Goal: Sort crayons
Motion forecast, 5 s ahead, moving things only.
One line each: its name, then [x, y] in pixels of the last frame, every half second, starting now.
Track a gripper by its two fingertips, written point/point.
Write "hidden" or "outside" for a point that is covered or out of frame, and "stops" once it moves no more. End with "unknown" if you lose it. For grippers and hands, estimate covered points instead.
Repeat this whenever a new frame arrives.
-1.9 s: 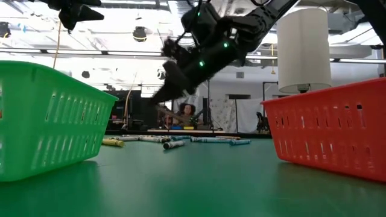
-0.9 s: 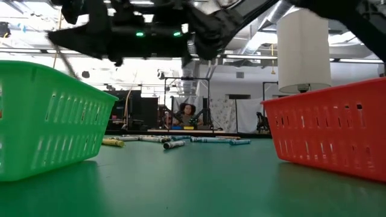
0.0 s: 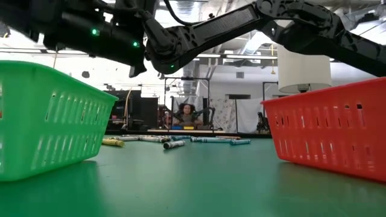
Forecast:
robot's left gripper: [108, 7]/outside outside outside outside [115, 1]/outside [115, 16]/[116, 4] [115, 15]/[116, 3] [113, 3]/outside [114, 11]/outside [115, 13]/outside [118, 20]/[119, 8]

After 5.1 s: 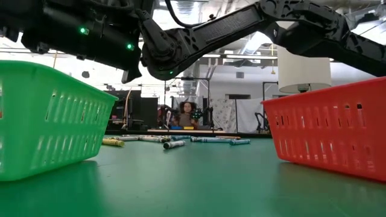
robot's left gripper: [119, 24]/[121, 13] [101, 36]/[104, 28] [84, 43]/[90, 40] [88, 38]/[95, 34] [89, 38]/[95, 33] [89, 38]/[95, 33] [85, 45]/[90, 40] [84, 46]/[89, 42] [84, 46]/[89, 42] [82, 48]/[86, 45] [80, 51]/[84, 48]
robot's right gripper: outside outside outside outside outside outside outside [96, 74]/[102, 74] [185, 72]/[188, 72] [234, 95]/[236, 94] [228, 116]/[233, 115]

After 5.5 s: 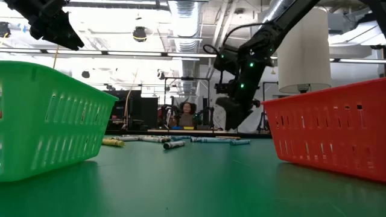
peach crayon: [228, 137] [225, 137] [223, 137] [222, 137] [221, 137] [218, 136] [209, 130] [176, 101] [132, 66] [67, 54] hidden
robot's right gripper: [226, 130]/[232, 129] [225, 141]/[231, 139] [224, 137]/[228, 137] [226, 138]/[229, 137] [229, 141]/[231, 140] [231, 141]/[232, 141] [219, 132]/[219, 132] [183, 102]/[183, 102] [150, 72]/[150, 72] [90, 63]/[90, 63] [20, 48]/[20, 48]

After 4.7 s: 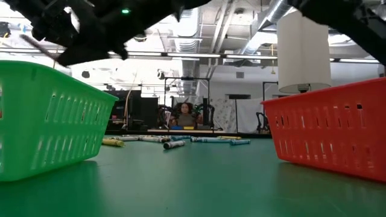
robot's right gripper: [61, 60]/[61, 60] outside outside outside outside outside outside outside [23, 72]/[27, 74] [130, 77]/[132, 78] [191, 93]/[191, 93]

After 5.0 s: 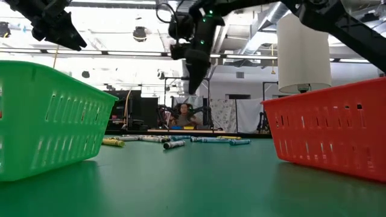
yellow-green crayon: [155, 139] [155, 139] [155, 139] [155, 139] [153, 139] [148, 139] [144, 139] [144, 139] [144, 138] [144, 135] [145, 132]
gray crayon: [152, 139] [152, 139] [152, 139] [152, 139] [150, 139] [148, 140] [147, 140] [147, 140] [146, 140] [144, 141] [141, 141]
robot's right gripper: [191, 93]/[191, 93] [175, 93]/[175, 93] [163, 105]/[164, 105] [155, 125]/[157, 125] [155, 133]/[158, 132] [156, 136]/[159, 136] [149, 128]/[152, 128] [145, 127]/[152, 127] [148, 141]/[155, 140] [153, 142]/[156, 141] [150, 135]/[150, 135]

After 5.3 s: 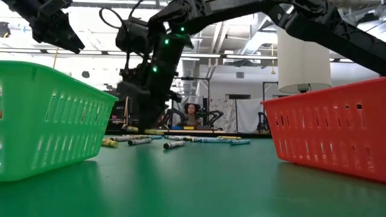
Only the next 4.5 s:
yellow-green crayon: [145, 130] [109, 92] [29, 31] [9, 20] hidden hidden hidden hidden hidden hidden
robot's right gripper: [143, 129]/[143, 129] [102, 86]/[102, 86] [22, 19]/[22, 19] outside [22, 89]/[22, 89] [32, 111]/[32, 111] [28, 111]/[36, 114] [20, 79]/[30, 84] [85, 38]/[89, 41] [109, 66]/[112, 67]

